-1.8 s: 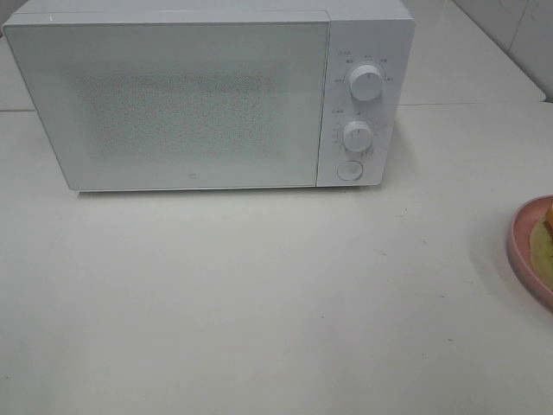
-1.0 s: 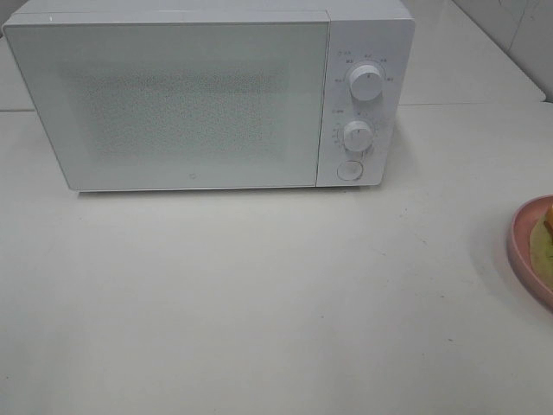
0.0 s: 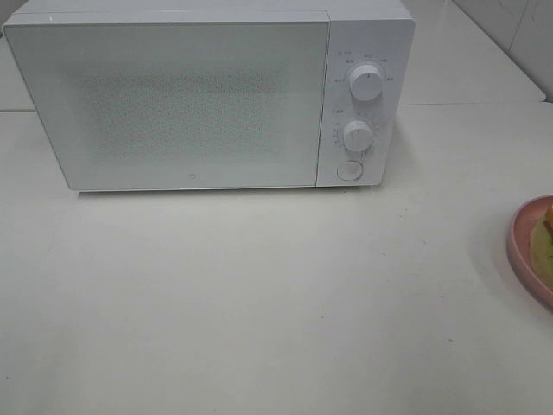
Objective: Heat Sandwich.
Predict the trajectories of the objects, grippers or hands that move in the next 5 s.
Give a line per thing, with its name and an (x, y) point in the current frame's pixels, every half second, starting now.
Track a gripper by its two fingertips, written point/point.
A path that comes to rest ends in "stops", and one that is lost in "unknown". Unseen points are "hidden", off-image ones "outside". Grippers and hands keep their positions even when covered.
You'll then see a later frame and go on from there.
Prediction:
black robot gripper: outside outside (489, 115)/(496, 113) (415, 142)/(421, 141) (381, 177)/(387, 177) (367, 197)/(372, 197) (372, 193)/(376, 195) (375, 193)/(377, 198) (372, 197)/(372, 202) (370, 197)/(370, 202) (357, 184)/(357, 190)

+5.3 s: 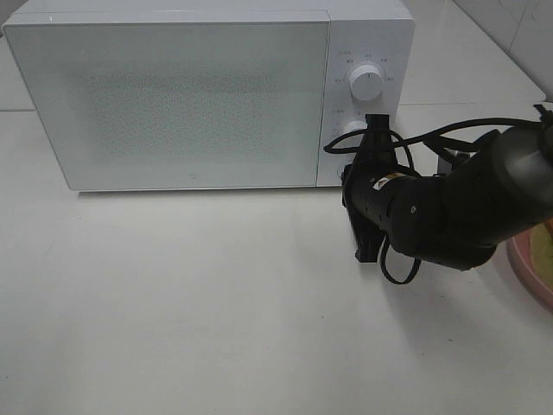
white microwave door: (179, 105) (179, 105) (179, 105) (179, 105) (179, 105) (177, 116) (151, 150) (111, 189) stops

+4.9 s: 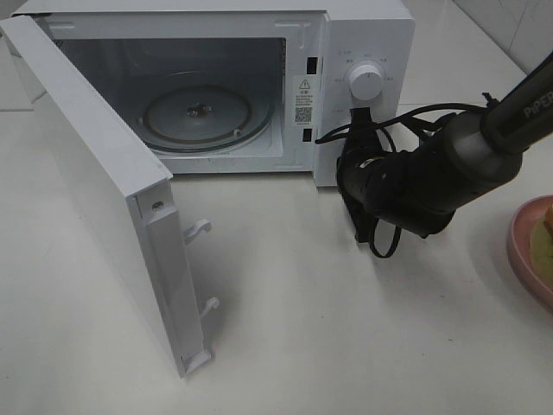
black robot gripper: (343, 166)/(343, 171) (342, 170)/(344, 176) (334, 201)/(338, 207) (363, 245)/(369, 249) (394, 270)/(400, 273) (424, 266)/(446, 258) (446, 245)/(509, 217) (499, 233)/(547, 214) (496, 247)/(551, 233) (477, 262)/(551, 247) (474, 276)/(549, 261)

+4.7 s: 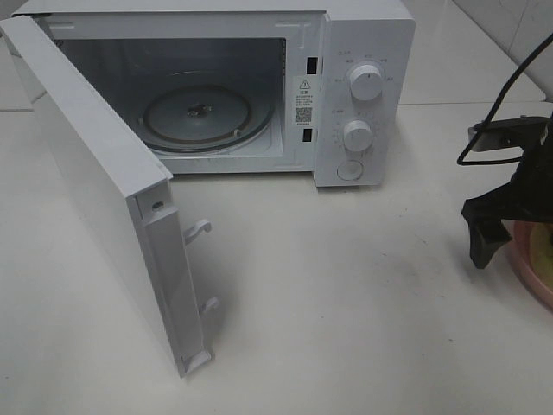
pink plate with sandwich: (543, 251) (543, 251) (543, 251) (543, 251) (544, 249) (548, 247) (549, 241) (546, 229) (541, 215) (528, 205) (483, 202)
black robot gripper: (480, 268)/(551, 253) (470, 282)/(545, 269) (480, 282)/(538, 271) (510, 280)/(529, 271) (522, 280)/(532, 271) (529, 283)/(539, 274) (531, 283)/(541, 273) (531, 272)/(541, 263) (532, 259)/(541, 249) (534, 261)/(542, 248) (512, 252)/(519, 238)

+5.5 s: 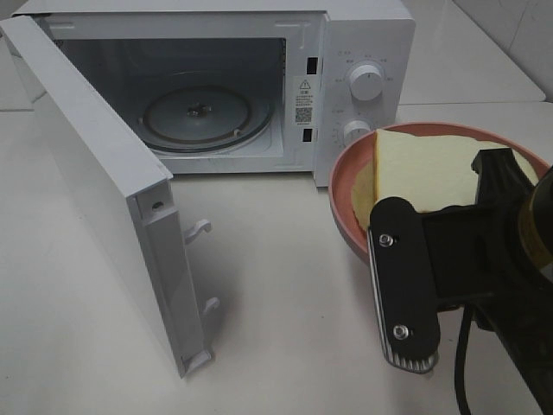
pink plate with sandwich: (442, 200) (406, 208) (375, 212) (366, 200) (340, 191) (303, 182) (265, 174) (229, 163) (207, 153) (193, 138) (181, 121)
black robot gripper: (492, 244)/(497, 229) (468, 248)/(472, 233) (448, 248)/(452, 233) (445, 231)/(449, 216) (419, 218)/(422, 204) (377, 208)/(380, 194) (336, 198)/(338, 184) (295, 184)/(298, 171) (270, 172)/(272, 160) (251, 154)/(253, 144) (234, 135)/(236, 126)

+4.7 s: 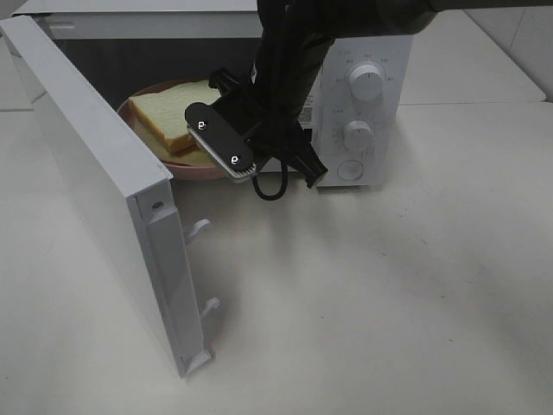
pink plate with sandwich: (187, 130) (178, 115) (178, 115) (181, 114) stops
black robot gripper: (242, 145)/(245, 135) (228, 129)/(231, 119) (223, 130)/(225, 119) (225, 129)/(224, 114) (226, 129)/(222, 110) (239, 131)/(227, 103) (255, 134)/(236, 99) (282, 146)/(261, 107) (325, 171)/(302, 125) (380, 208)/(362, 154) (400, 246)/(416, 184)

